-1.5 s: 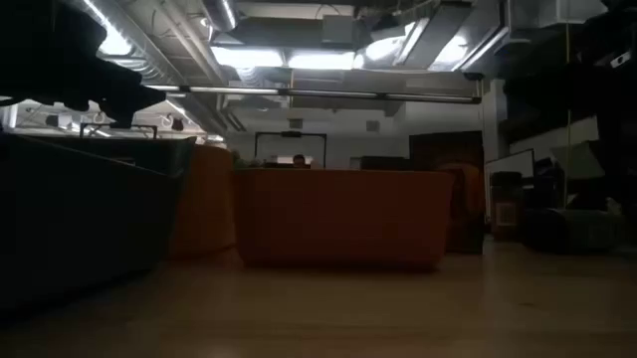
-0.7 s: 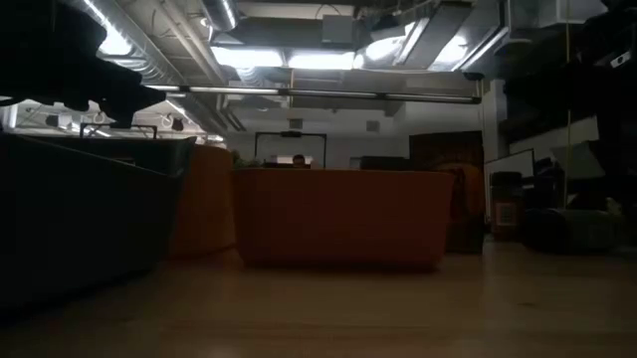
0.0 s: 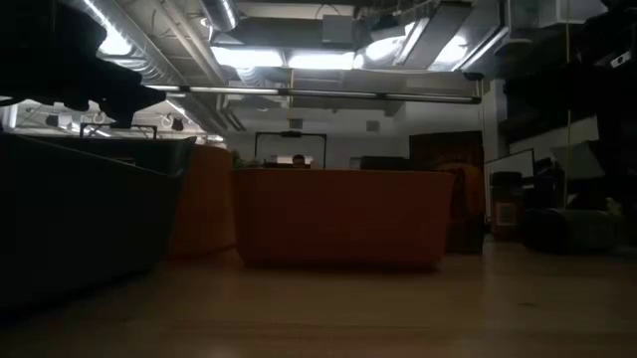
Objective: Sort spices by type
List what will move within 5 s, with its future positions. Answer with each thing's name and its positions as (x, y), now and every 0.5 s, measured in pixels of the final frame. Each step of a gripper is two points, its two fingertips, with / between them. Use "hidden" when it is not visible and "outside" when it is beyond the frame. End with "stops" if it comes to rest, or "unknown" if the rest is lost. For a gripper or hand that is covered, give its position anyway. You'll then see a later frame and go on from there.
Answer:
robot's right gripper: (503, 92)/(502, 93) (503, 92)/(502, 93) (503, 91)/(503, 91) (496, 88)/(494, 96) (493, 94)/(499, 113) (502, 74)/(510, 92) (493, 76)/(505, 89) (492, 129)/(510, 134) (493, 175)/(513, 177) (492, 189)/(510, 189) (496, 201)/(507, 201)

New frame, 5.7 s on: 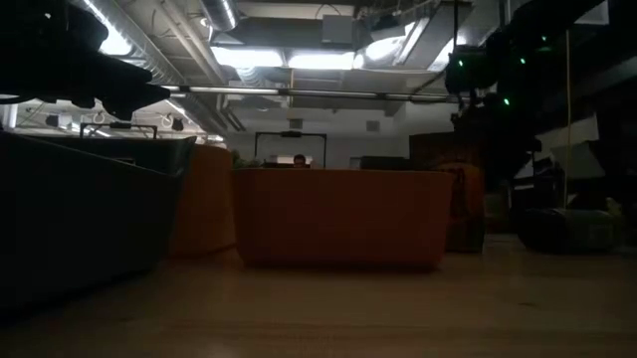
brown spice jar with black lid: (496, 197) (462, 110) (380, 90) (300, 93) (261, 120) (253, 128) (253, 130) (258, 133) (256, 143) (249, 164) (243, 190)
robot's left gripper: (168, 94)/(151, 79) (168, 94)/(151, 79) (169, 95)/(154, 80) (169, 95)/(154, 80) (173, 89)/(163, 68) (194, 97)/(189, 83) (225, 111)/(224, 108) (224, 134)/(224, 134) (220, 165)/(220, 165) (219, 173)/(219, 173) (218, 171)/(218, 171)
robot's right gripper: (485, 191)/(496, 192) (450, 114)/(462, 120) (394, 68)/(403, 82) (301, 75)/(303, 91) (263, 105)/(265, 117) (254, 121)/(258, 130) (255, 122)/(259, 130) (257, 125)/(261, 133) (252, 143)/(256, 149) (241, 135)/(247, 144) (242, 136)/(248, 145)

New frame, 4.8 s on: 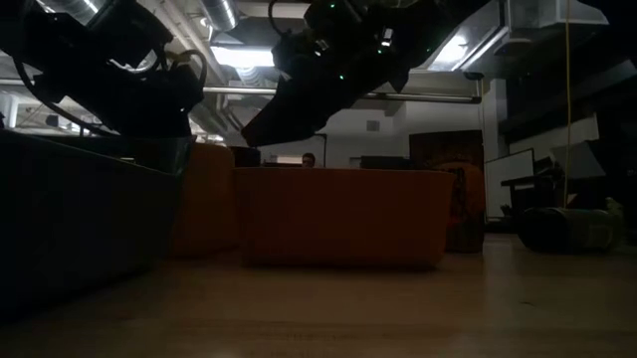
robot's left gripper: (218, 173)/(218, 173) (206, 150)/(206, 150) (205, 98)/(205, 97) (182, 113)/(197, 109) (156, 148)/(176, 143) (145, 162)/(166, 158) (138, 174)/(159, 171) (138, 182)/(159, 179) (136, 181)/(157, 180) (146, 177)/(166, 175) (154, 181)/(172, 182)
robot's right gripper: (242, 136)/(248, 145) (246, 124)/(252, 135) (285, 74)/(292, 82) (331, 53)/(338, 59) (347, 60)/(352, 64) stops

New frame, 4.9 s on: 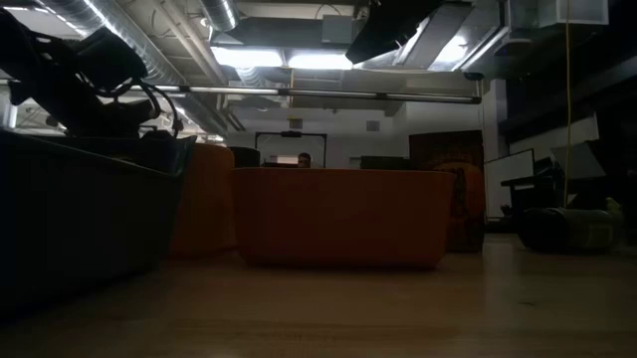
green spice jar with black lid: hidden hidden hidden hidden (185, 127) (194, 103) (183, 116) hidden hidden hidden hidden
robot's left gripper: (151, 181)/(170, 181) (153, 182)/(170, 185) (155, 182)/(167, 185) (157, 173)/(170, 174) (172, 127)/(183, 123) (191, 97)/(189, 84) (182, 110)/(171, 94) (192, 150)/(184, 142) (197, 168)/(188, 164) (200, 172)/(193, 171) (201, 171)/(196, 170)

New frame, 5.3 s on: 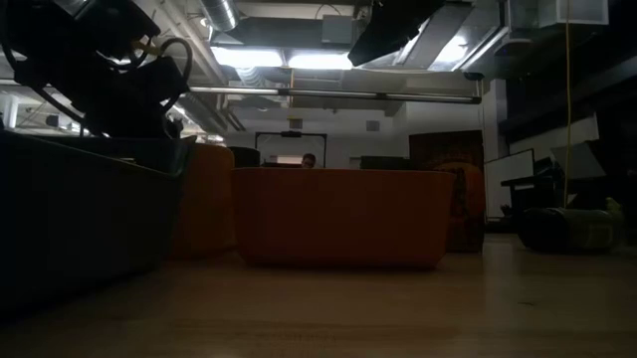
orange spice jar with black lid: hidden hidden hidden hidden hidden hidden hidden hidden hidden (313, 169) (289, 151)
robot's left gripper: (201, 171)/(196, 170) (201, 172)/(196, 169) (201, 171)/(195, 167) (193, 147)/(184, 137) (193, 133)/(184, 121) (193, 133)/(184, 120) (193, 133)/(184, 121) (193, 133)/(184, 121) (200, 126)/(196, 114) (206, 116)/(204, 102) (205, 114)/(212, 104)
robot's right gripper: (348, 62)/(352, 67) (348, 62)/(352, 67) (348, 62)/(352, 67) (344, 93)/(350, 99) (344, 180)/(346, 178) (343, 200)/(344, 199) (346, 223)/(347, 220) (345, 228)/(345, 226) (335, 199)/(335, 199) (322, 173)/(323, 177) (297, 159)/(296, 163)

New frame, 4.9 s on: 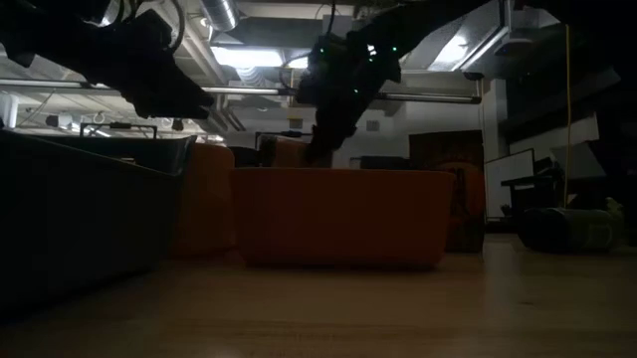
orange spice jar with black lid: (296, 155) (265, 134) (266, 134) (271, 139) (268, 135) (261, 125) (248, 108) (229, 80) (216, 60) (209, 60) (202, 65)
robot's left gripper: (206, 113)/(211, 102) (209, 117)/(218, 106) (219, 121)/(229, 112) (225, 126)/(236, 116) (229, 122)/(238, 110) (230, 102)/(236, 91) (211, 82)/(208, 65) (208, 81)/(205, 64) (221, 65)/(218, 51) (225, 56)/(224, 45) (225, 56)/(224, 47)
robot's right gripper: (304, 163)/(303, 167) (275, 143)/(274, 147) (272, 141)/(271, 145) (273, 143)/(271, 146) (270, 140)/(267, 143) (265, 136)/(263, 139) (250, 121)/(249, 124) (231, 96)/(231, 99) (212, 72)/(217, 75) (212, 73)/(218, 77) (211, 72)/(220, 80)

